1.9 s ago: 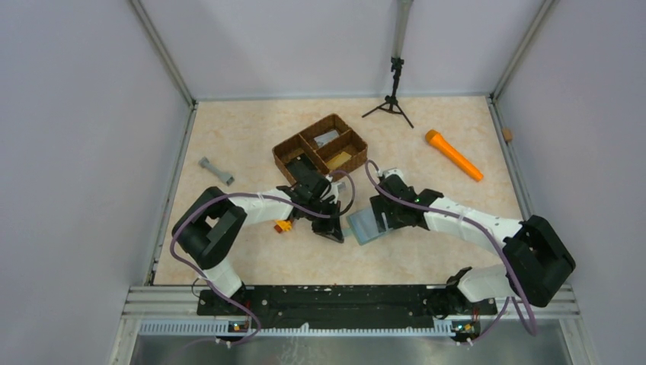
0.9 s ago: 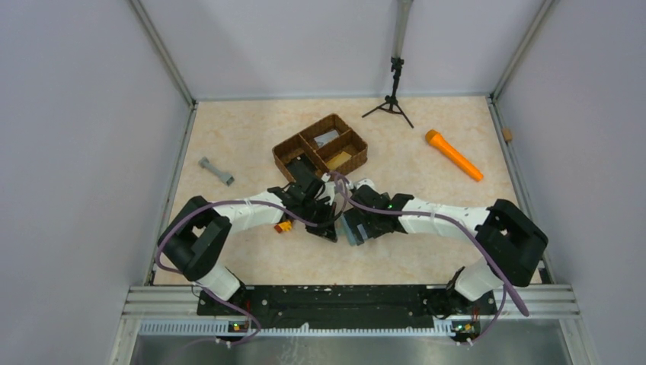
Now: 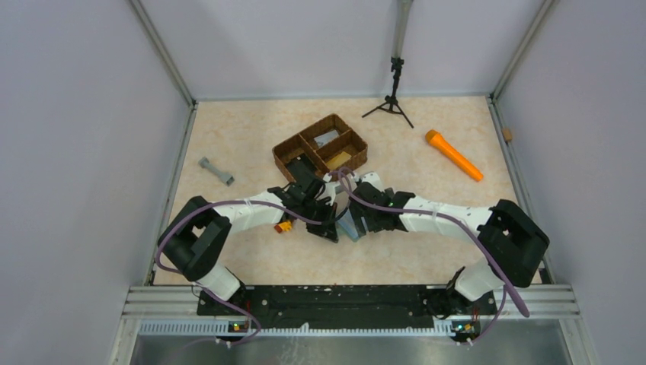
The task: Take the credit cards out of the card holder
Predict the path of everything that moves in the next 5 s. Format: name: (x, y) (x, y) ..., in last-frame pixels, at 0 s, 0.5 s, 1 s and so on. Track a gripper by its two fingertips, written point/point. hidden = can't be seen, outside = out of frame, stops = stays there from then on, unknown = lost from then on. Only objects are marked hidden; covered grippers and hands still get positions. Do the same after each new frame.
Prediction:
robot's left gripper: (338, 241)/(338, 241) (338, 241)/(338, 241) (337, 244)/(337, 244) (336, 245)/(336, 245) (335, 247)/(335, 247) (335, 248)/(335, 248) (335, 249)/(335, 249) (325, 243)/(325, 243) (321, 239)/(321, 239) (316, 238)/(322, 239) (314, 240)/(327, 238)
robot's right gripper: (363, 227)/(387, 218) (353, 229)/(377, 219) (355, 227)/(378, 217) (358, 218)/(380, 209) (376, 205)/(397, 199) (382, 197)/(405, 191) (369, 193)/(395, 188) (369, 209)/(390, 207) (366, 218)/(372, 218) (365, 216)/(365, 216) (367, 219)/(367, 219)

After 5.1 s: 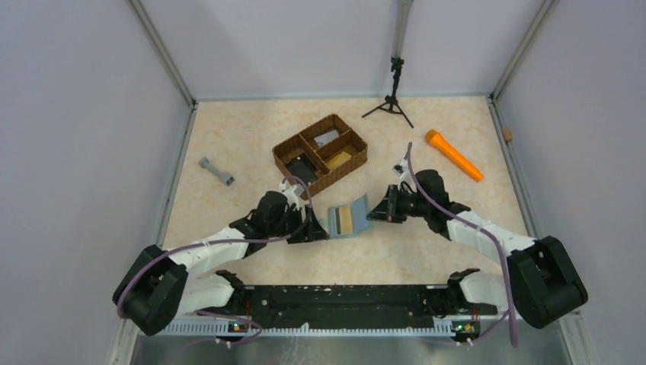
light blue-green card holder: (349, 219) (356, 207) (363, 212) (371, 221) stops
robot's left gripper: (314, 237)/(328, 235) (315, 232)/(326, 228) (321, 233)/(335, 230) (324, 221)/(345, 222) (333, 217)/(341, 218) (338, 214)/(338, 214) stops
robot's right gripper: (367, 216)/(367, 216) (369, 203)/(369, 203) (378, 216)/(379, 216) (382, 224)/(407, 226) (364, 216)/(392, 215) (358, 221)/(383, 219) (362, 216)/(379, 214) (389, 221)/(409, 217) (368, 204)/(391, 201) (355, 214)/(379, 209) (357, 215)/(381, 210)

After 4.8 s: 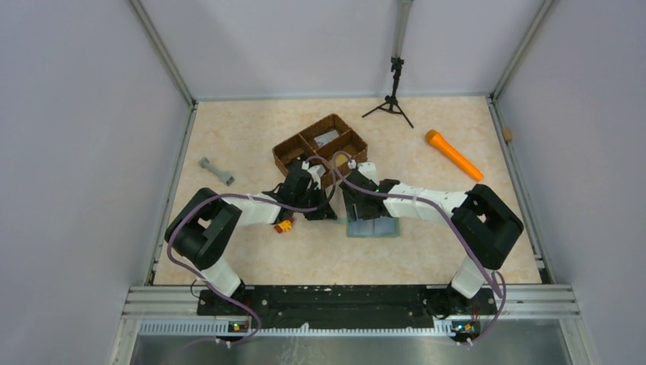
robot's left gripper: (336, 217)/(336, 217) (335, 217)/(335, 217) (335, 217)/(335, 217) (335, 217)/(335, 217) (337, 220)/(337, 220) (341, 221)/(348, 220) (348, 223)/(348, 222) (346, 223)/(346, 223) (348, 222)/(353, 219) (349, 227)/(358, 224) (355, 225)/(359, 224)
robot's right gripper: (356, 216)/(379, 211) (370, 217)/(394, 213) (401, 219)/(428, 214) (371, 207)/(390, 204) (371, 219)/(378, 220) (367, 227)/(370, 228) (363, 227)/(365, 228) (370, 226)/(376, 227) (371, 228)/(374, 229) stops

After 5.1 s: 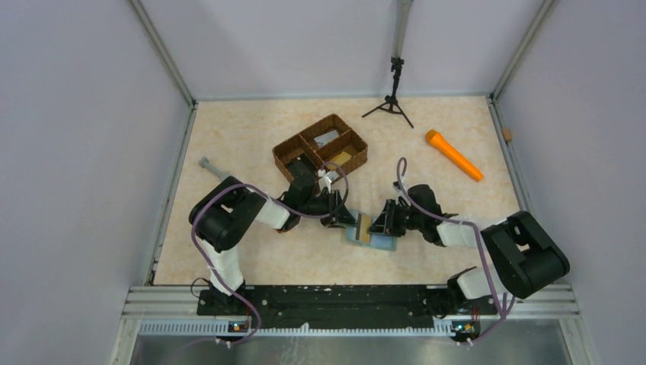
light blue-green card holder: (371, 231) (369, 231) (370, 223) (370, 217) stops
robot's left gripper: (356, 225)/(359, 224) (354, 224)/(354, 224) (354, 215)/(354, 215) stops
robot's right gripper: (368, 230)/(370, 230) (369, 223)/(375, 224) (367, 217)/(371, 218) (367, 214)/(369, 215) (370, 214)/(370, 214) (371, 214)/(371, 214) stops

